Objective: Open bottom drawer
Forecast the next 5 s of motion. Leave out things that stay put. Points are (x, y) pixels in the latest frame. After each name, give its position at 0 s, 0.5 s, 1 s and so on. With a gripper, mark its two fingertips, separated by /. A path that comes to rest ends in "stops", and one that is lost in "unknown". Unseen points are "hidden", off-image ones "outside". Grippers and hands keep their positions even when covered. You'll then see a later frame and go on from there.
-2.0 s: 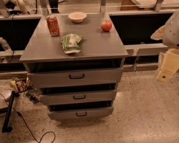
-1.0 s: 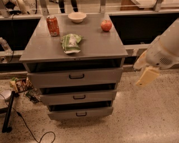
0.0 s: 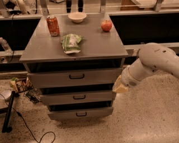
robot gripper with yellow fingers: (113, 89)/(114, 91) (111, 98)/(112, 100) (108, 105)/(109, 107) (106, 108)/(107, 110) (105, 109)/(106, 110) (105, 109)/(106, 116) (105, 106)/(105, 128) (101, 108)/(104, 131) (100, 109)/(103, 132) (99, 107)/(102, 129) (99, 105)/(101, 127)

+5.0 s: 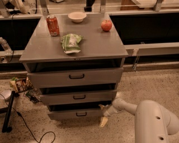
robot gripper with yellow fingers: (99, 105)/(101, 127) (98, 105)/(99, 125) (97, 106)/(98, 120) (96, 107)/(97, 115) (96, 107)/(96, 114) (95, 108)/(96, 114) (95, 108)/(96, 114) (96, 109)/(97, 118) (97, 113)/(100, 129) (102, 124)/(105, 138) (104, 129)/(107, 142)

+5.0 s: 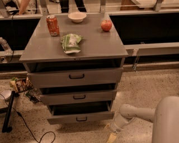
robot gripper with yellow fingers: (104, 129)/(107, 142) (103, 123)/(108, 141) (100, 118)/(104, 135) (100, 111)/(102, 129) (99, 109)/(100, 126) (98, 109)/(99, 124) (98, 110)/(99, 124) (98, 114)/(99, 122) (98, 121)/(99, 125) (98, 125)/(100, 127) (98, 121)/(99, 122)

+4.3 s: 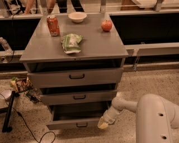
grey drawer with black handle: (81, 116) (81, 116) (81, 116) (81, 116) (81, 116) (81, 116) (81, 117) (81, 118) (81, 120) (82, 122) (82, 124)
robot gripper with yellow fingers: (98, 126)/(100, 128) (98, 122)/(99, 124) (98, 118)/(99, 120) (98, 115)/(99, 117) (97, 114)/(98, 116) (96, 114)/(98, 116) (96, 116)/(97, 118) (96, 118)/(97, 119) (96, 121)/(97, 122) (96, 124)/(97, 126) (95, 128)/(97, 129)

